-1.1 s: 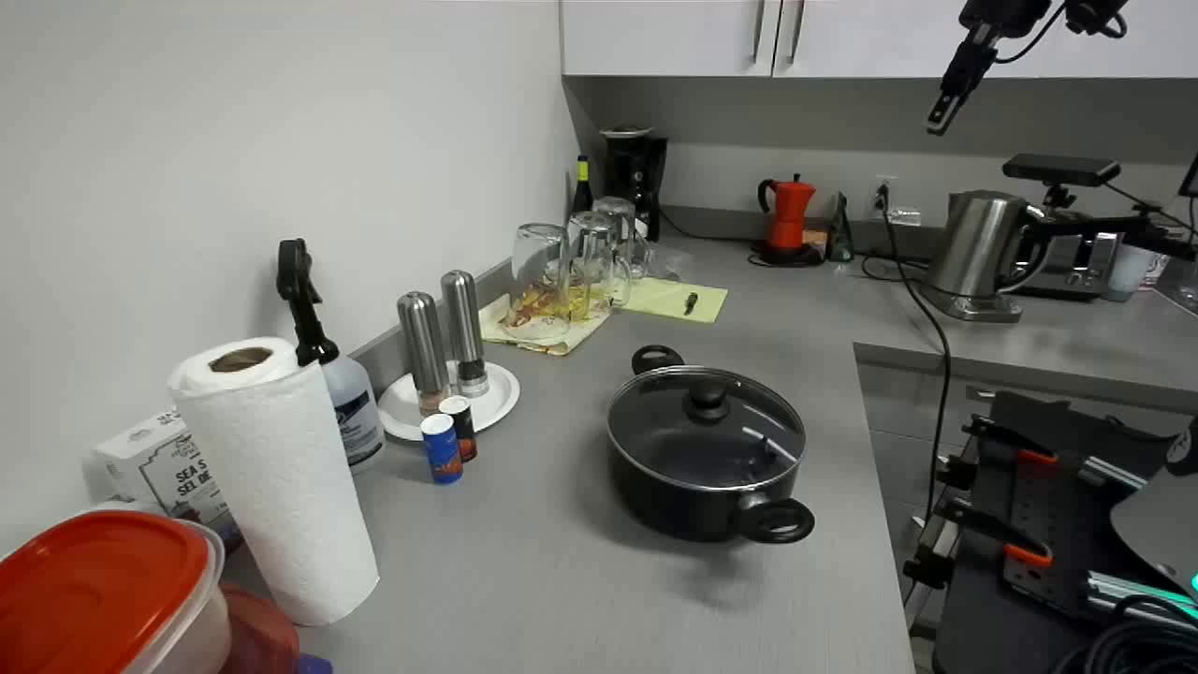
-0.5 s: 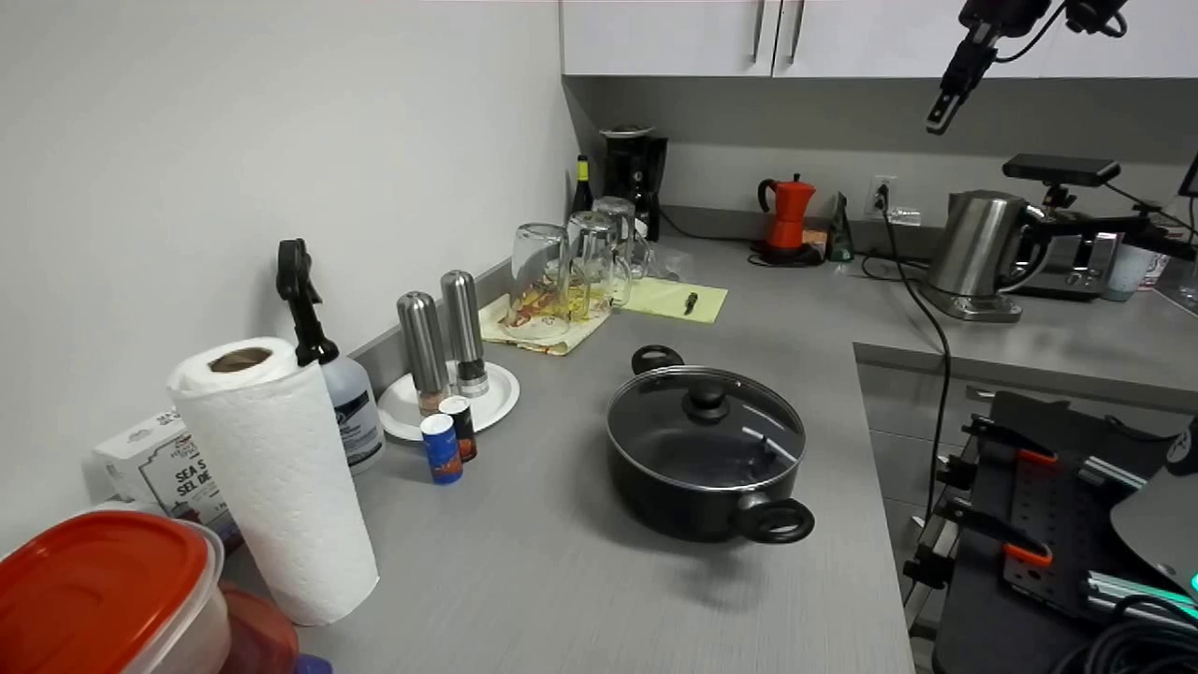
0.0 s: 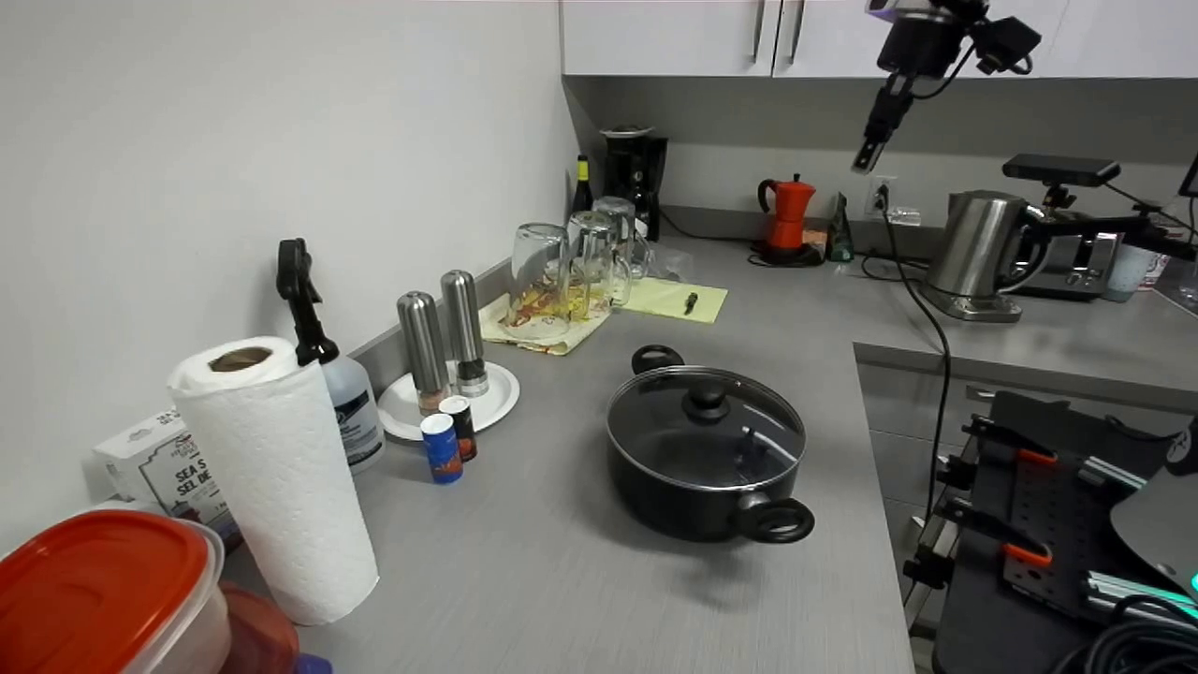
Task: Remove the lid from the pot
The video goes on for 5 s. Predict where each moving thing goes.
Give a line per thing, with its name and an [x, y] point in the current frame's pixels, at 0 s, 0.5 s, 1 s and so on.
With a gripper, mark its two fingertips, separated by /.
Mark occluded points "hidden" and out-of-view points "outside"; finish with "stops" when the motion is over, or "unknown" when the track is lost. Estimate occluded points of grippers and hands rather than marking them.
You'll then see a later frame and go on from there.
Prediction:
glass pot lid: [706, 427] [706, 427] [706, 427] [706, 427] [706, 427] [706, 427] [706, 427] [705, 426] [701, 413] [696, 400] [694, 382]
gripper: [865, 169]/[859, 173] [777, 228]/[773, 244] [715, 287]/[710, 309] [695, 323]/[692, 350] [701, 341]/[700, 370] [717, 361]/[720, 394] [718, 372]/[724, 409] [707, 378]/[714, 416] [702, 386]/[707, 412] [699, 385]/[703, 406] [689, 343]/[691, 362]

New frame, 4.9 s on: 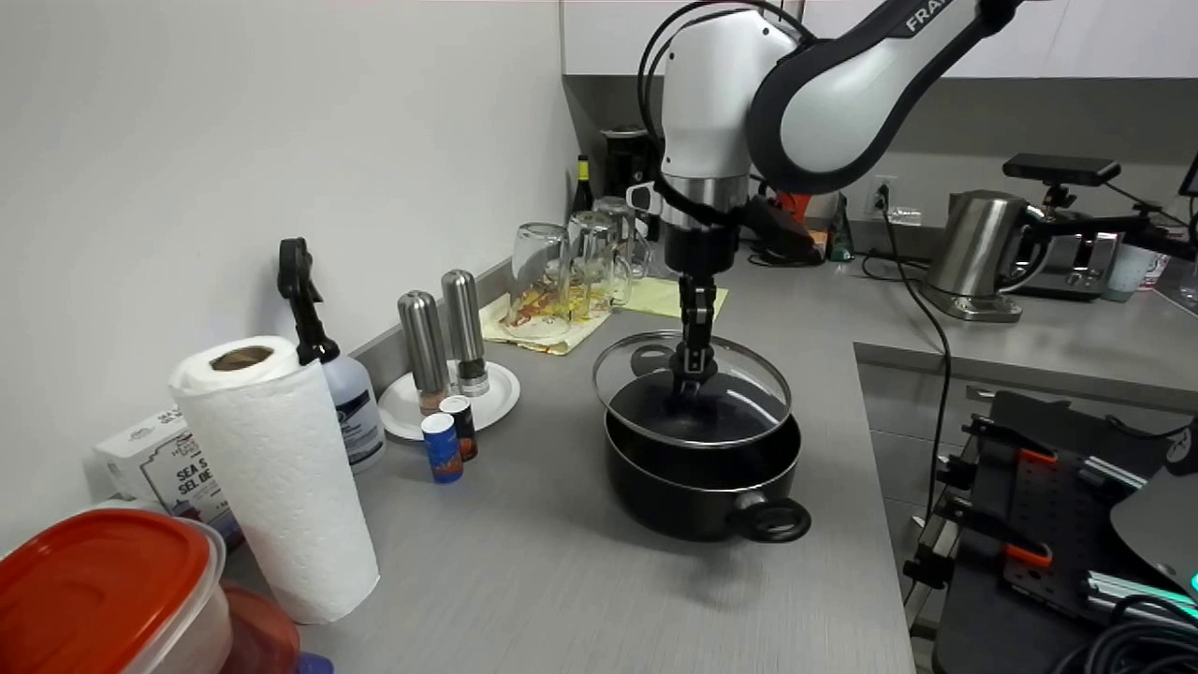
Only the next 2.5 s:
glass pot lid: [693, 389] [704, 339] [734, 322] [755, 330] [742, 360] [734, 374]
gripper: [690, 351]/[692, 370] [704, 307]/[701, 323] [745, 288]/[735, 298] [765, 306]/[749, 313] [752, 339]/[734, 345] [743, 355]/[725, 361]

